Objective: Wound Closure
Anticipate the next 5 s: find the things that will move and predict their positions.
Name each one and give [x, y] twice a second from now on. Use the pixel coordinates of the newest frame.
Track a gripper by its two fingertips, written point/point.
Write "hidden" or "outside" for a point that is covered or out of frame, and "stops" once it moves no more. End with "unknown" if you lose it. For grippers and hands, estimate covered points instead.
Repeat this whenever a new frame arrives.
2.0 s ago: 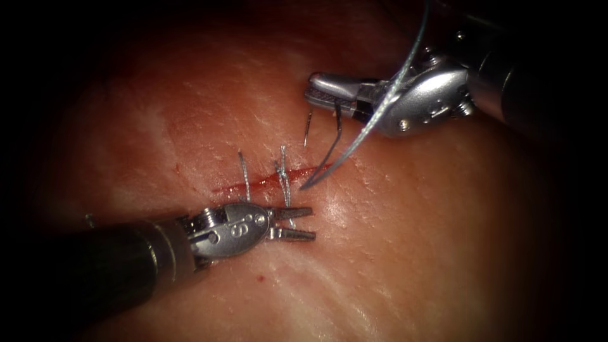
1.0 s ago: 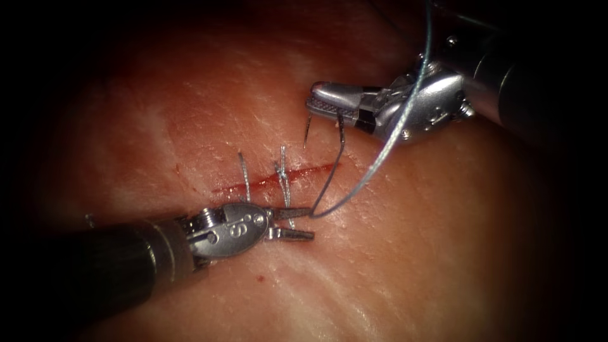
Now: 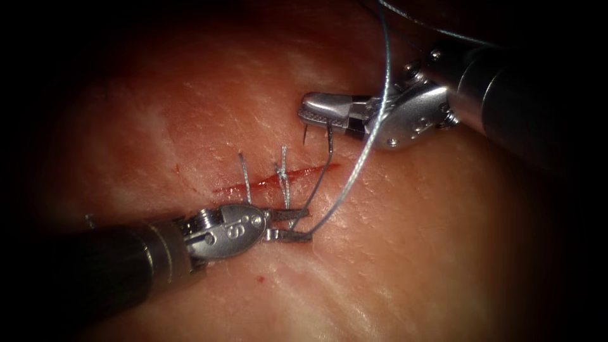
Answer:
curved metal suture needle: [321, 127] [317, 143] [322, 143] [320, 139] [319, 138] [318, 138] [318, 138] [313, 133] [303, 155] [299, 160] [303, 174]
blue-grey suture thread: [383, 103] [366, 100] [383, 90] [372, 76] [368, 66] [364, 60] [362, 59] [357, 65] [360, 97] stops
left gripper: [309, 213]/[313, 237] [309, 214]/[313, 237] [310, 214]/[313, 237] [315, 215]/[318, 237] [315, 186]/[321, 207] [323, 189]/[329, 210] [325, 203]/[330, 222] [320, 205]/[324, 223] [316, 206]/[321, 224] [315, 206]/[319, 225] [312, 207]/[316, 226]
right gripper: [302, 100]/[298, 115] [297, 121]/[295, 135] [303, 121]/[299, 136] [301, 113]/[297, 128] [300, 113]/[296, 128] [299, 112]/[295, 127] [299, 114]/[295, 128] [292, 103]/[290, 119] [278, 125]/[279, 142] [272, 120]/[273, 137] [277, 128]/[281, 154]

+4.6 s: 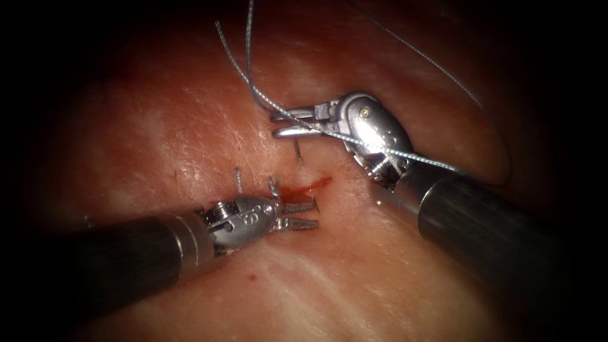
curved metal suture needle: [299, 160] [304, 177] [308, 195] [311, 183] [312, 177] [311, 171] [309, 171] [322, 203] [336, 234] [328, 215] [307, 163]
blue-grey suture thread: [356, 95] [361, 102] [366, 109] [362, 89] [365, 86] [373, 95] [365, 96] [361, 102] [358, 107] [359, 109] [365, 109]
left gripper: [314, 206]/[318, 225] [312, 207]/[315, 226] [309, 208]/[313, 226] [317, 225]/[321, 255] [317, 212]/[321, 259] [332, 187]/[335, 234] [347, 206]/[349, 222] [367, 244]/[368, 260] [386, 282]/[387, 298] [382, 262]/[382, 280] [361, 203]/[362, 223]
right gripper: [271, 117]/[273, 134] [279, 131]/[283, 160] [287, 145]/[294, 185] [319, 125]/[329, 162] [329, 128]/[337, 165] [324, 143]/[331, 181] [326, 144]/[332, 182] [334, 150]/[342, 189] [342, 155]/[352, 196] [354, 180]/[364, 222] [368, 218]/[380, 260]

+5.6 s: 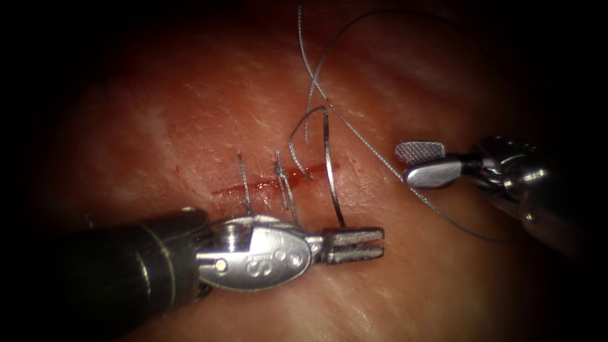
curved metal suture needle: [332, 181] [348, 188] [349, 190] [355, 191] [363, 186] [352, 174] [341, 173] [338, 175] [334, 169] [328, 155] [324, 146]
left gripper: [383, 234]/[384, 252] [396, 244]/[396, 261] [397, 247]/[397, 264] [388, 232]/[388, 280] [356, 204]/[355, 281] [317, 184]/[316, 227] [304, 159]/[304, 183] [300, 151]/[299, 166] [302, 154]/[301, 163] [301, 157]/[300, 165] [299, 163]/[298, 170]
right gripper: [396, 150]/[405, 178] [355, 157]/[359, 180] [335, 167]/[336, 181] [333, 166]/[333, 175] [340, 144]/[343, 155] [331, 126]/[334, 139] [323, 122]/[326, 136] [321, 120]/[324, 134] [317, 113]/[319, 126] [312, 103]/[312, 117] [310, 96]/[309, 110]

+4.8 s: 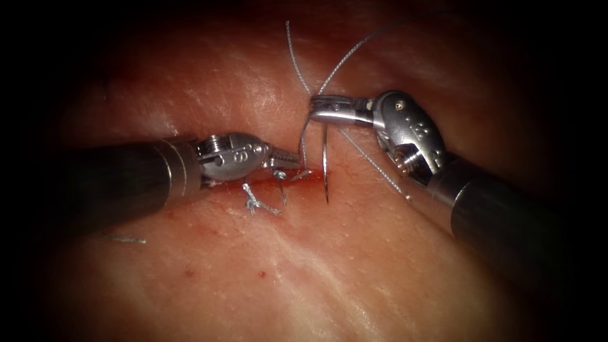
curved metal suture needle: [326, 150] [317, 143] [306, 139] [303, 141] [305, 144] [309, 139] [307, 143] [309, 150] [310, 148] [309, 151] [307, 160]
blue-grey suture thread: [358, 112] [363, 111] [369, 110] [371, 110] [371, 110] [374, 108] [374, 109] [373, 112] stops
left gripper: [300, 160]/[299, 166] [298, 166]/[296, 174] [297, 172]/[294, 181] [295, 174]/[292, 183] [292, 175]/[289, 184] [299, 177]/[296, 186] [299, 186]/[295, 195] [297, 190]/[292, 200] stops
right gripper: [311, 102]/[310, 116] [304, 92]/[303, 106] [294, 87]/[293, 100] [291, 87]/[290, 100] [295, 91]/[293, 104] [298, 87]/[297, 100] [298, 91]/[297, 106] [300, 99]/[298, 114] [300, 97]/[298, 112] [299, 100]/[297, 115] [298, 109]/[296, 124]

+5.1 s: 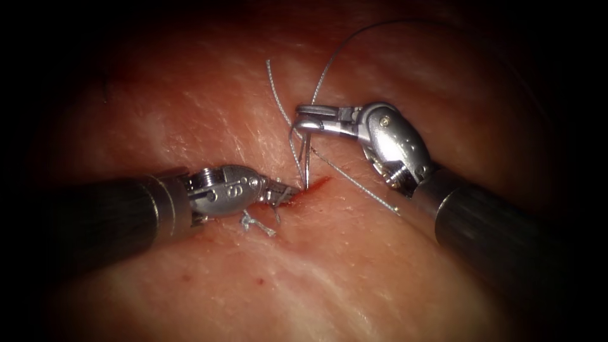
curved metal suture needle: [307, 161] [303, 169] [302, 178] [306, 181] [310, 192] [321, 210] [319, 191] [319, 204] [330, 261] [341, 318] [294, 229]
blue-grey suture thread: [371, 116] [369, 116] [368, 117] [368, 117] [368, 120] [369, 124] [369, 125] [368, 127] [367, 132] [366, 138] [358, 134]
left gripper: [295, 189]/[291, 199] [296, 190]/[292, 199] [299, 192]/[295, 200] [300, 192]/[295, 200] [299, 193]/[296, 203] [298, 198]/[297, 226] [336, 211]/[332, 263] [348, 246]/[346, 261] [357, 294]/[353, 301] [366, 341]/[359, 341] [316, 255]/[312, 263]
right gripper: [297, 110]/[295, 125] [285, 120]/[285, 136] [281, 131]/[283, 147] [283, 138]/[286, 152] [290, 157]/[295, 172] [319, 174]/[335, 206] [366, 157]/[383, 192] [358, 171]/[374, 206] [358, 176]/[375, 212] [358, 181]/[375, 218] [331, 186]/[340, 211]

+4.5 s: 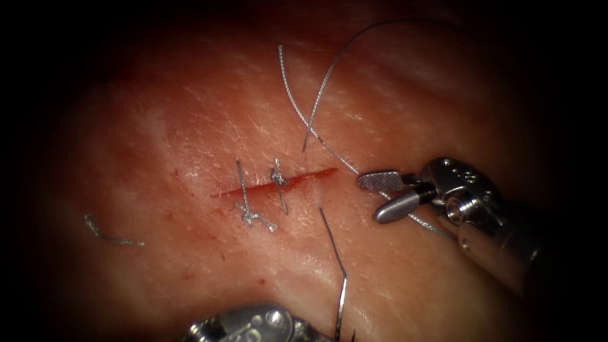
curved metal suture needle: [341, 318] [294, 229] [248, 140] [249, 133] [217, 96] [171, 52] [172, 57] [181, 69] [178, 69] [151, 36] [157, 53]
blue-grey suture thread: [366, 138] [358, 134] [350, 130] [349, 142] [350, 142] [348, 132] [351, 131] [351, 140] [343, 147] [328, 128] [329, 128]
left gripper: [366, 341]/[359, 341] [316, 255]/[312, 263] [267, 167]/[266, 184] [248, 166]/[248, 186] [186, 114]/[187, 131] [129, 59]/[132, 75] [130, 64]/[133, 80] [139, 78]/[142, 94] [136, 83]/[139, 99] [109, 56]/[113, 71] [118, 64]/[123, 79]
right gripper: [358, 181]/[375, 218] [331, 186]/[340, 211] [304, 191]/[306, 204] [308, 254]/[306, 264] [314, 280]/[307, 323] [328, 222]/[315, 281] [312, 199]/[306, 226] outside outside [352, 272]/[339, 325] [333, 197]/[316, 252]

